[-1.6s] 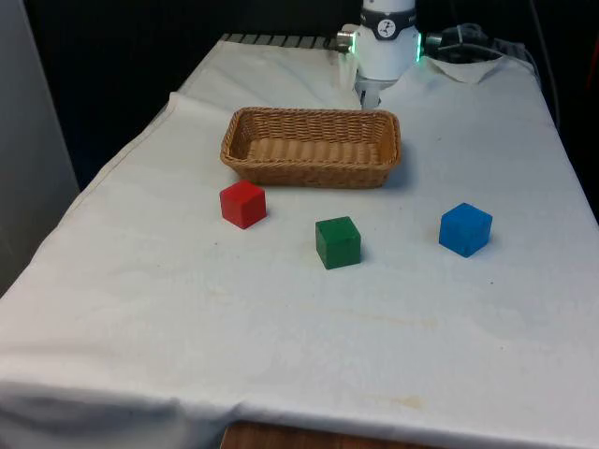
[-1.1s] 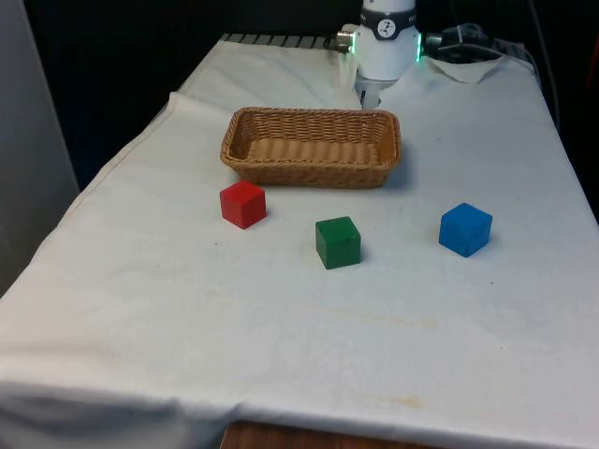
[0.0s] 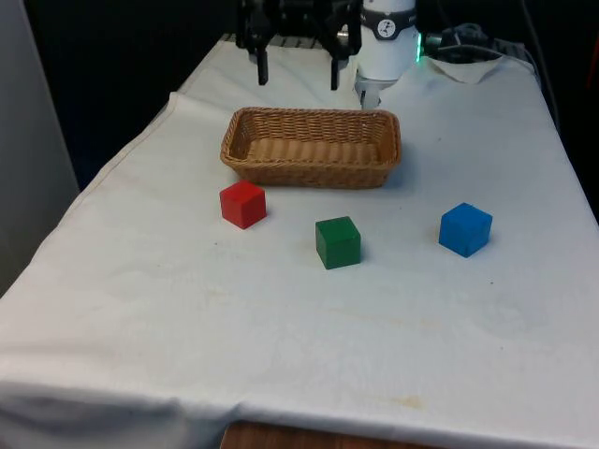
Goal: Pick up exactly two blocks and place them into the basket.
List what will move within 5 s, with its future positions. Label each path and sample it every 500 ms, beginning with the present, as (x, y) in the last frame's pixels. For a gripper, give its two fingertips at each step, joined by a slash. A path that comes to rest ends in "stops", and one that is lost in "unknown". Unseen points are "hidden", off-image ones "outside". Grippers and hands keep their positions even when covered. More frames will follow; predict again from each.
red block: (242, 204) (242, 204) (242, 204) (243, 204) (245, 206) (244, 204) (242, 203) (242, 203) (230, 202) (231, 198) (245, 171)
robot gripper: (263, 84)/(334, 90) (242, 120)/(309, 125) (226, 154)/(288, 159) (229, 179)/(286, 188) (230, 191)/(282, 207) (222, 187)/(277, 199) (214, 182)/(271, 192) (203, 195)/(260, 203) (213, 200)/(250, 208) (215, 195)/(252, 202) (229, 169)/(265, 174)

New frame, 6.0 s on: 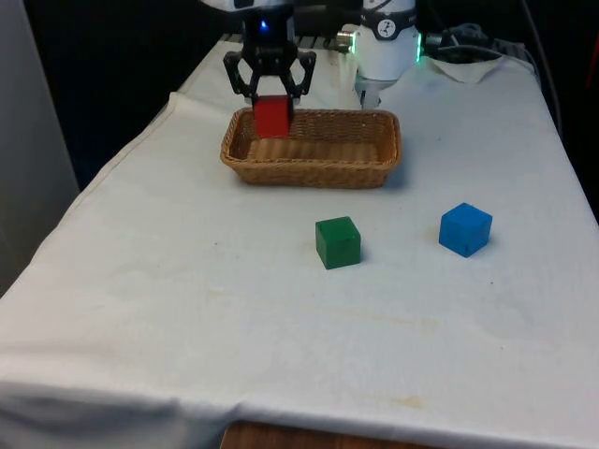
red block: (271, 117) (276, 127) (281, 136) (286, 146) stops
robot gripper: (256, 117)/(291, 119) (257, 117)/(299, 118) (258, 118)/(307, 118) (259, 118)/(315, 117) (282, 111)/(342, 110) (308, 106)/(371, 106) (344, 114)/(410, 111) (380, 122)/(448, 119) (420, 139)/(490, 135) (437, 179)/(505, 175) (445, 212)/(514, 209)

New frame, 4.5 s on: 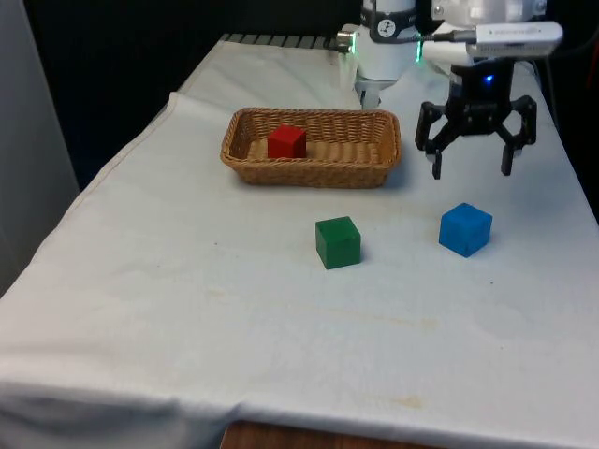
blue block: (465, 229) (465, 229) (486, 232) (488, 232) (488, 232) (488, 232) (488, 232) (488, 232) (488, 232) (487, 231) (483, 232)
robot gripper: (437, 179)/(505, 175) (445, 212)/(514, 209) (468, 217)/(524, 230) (468, 220)/(527, 232) (471, 209)/(536, 213) (474, 198)/(545, 194) (449, 201)/(520, 199) (444, 219)/(513, 220) (446, 222)/(516, 222) (450, 224)/(521, 224) (450, 227)/(522, 227)

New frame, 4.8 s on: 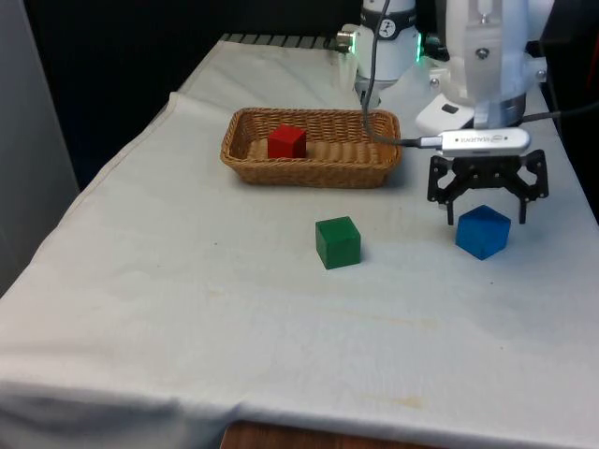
blue block: (483, 232) (483, 232) (485, 227) (486, 214) (484, 173) (477, 139) (460, 113) (439, 91) (416, 84) (387, 95) (361, 107)
robot gripper: (450, 224)/(522, 224) (450, 231)/(522, 231) (460, 240)/(509, 240) (464, 230)/(508, 231) (463, 189)/(506, 189) (456, 155)/(498, 154) (439, 127)/(481, 125) (418, 104)/(459, 102) (397, 97)/(436, 94) (368, 109)/(406, 106) (343, 121)/(379, 119)

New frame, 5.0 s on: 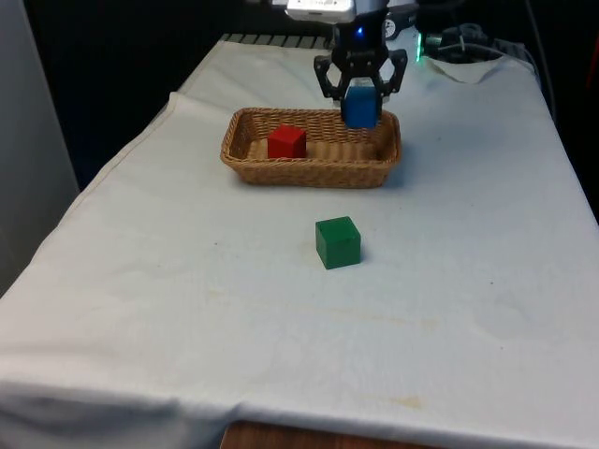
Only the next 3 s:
blue block: (361, 107) (353, 132) (348, 149) stops
robot gripper: (343, 121)/(379, 119) (332, 136)/(373, 134) (320, 142)/(373, 141) (330, 133)/(390, 128) (360, 120)/(422, 113) (377, 117)/(441, 112) (384, 117)/(450, 113)

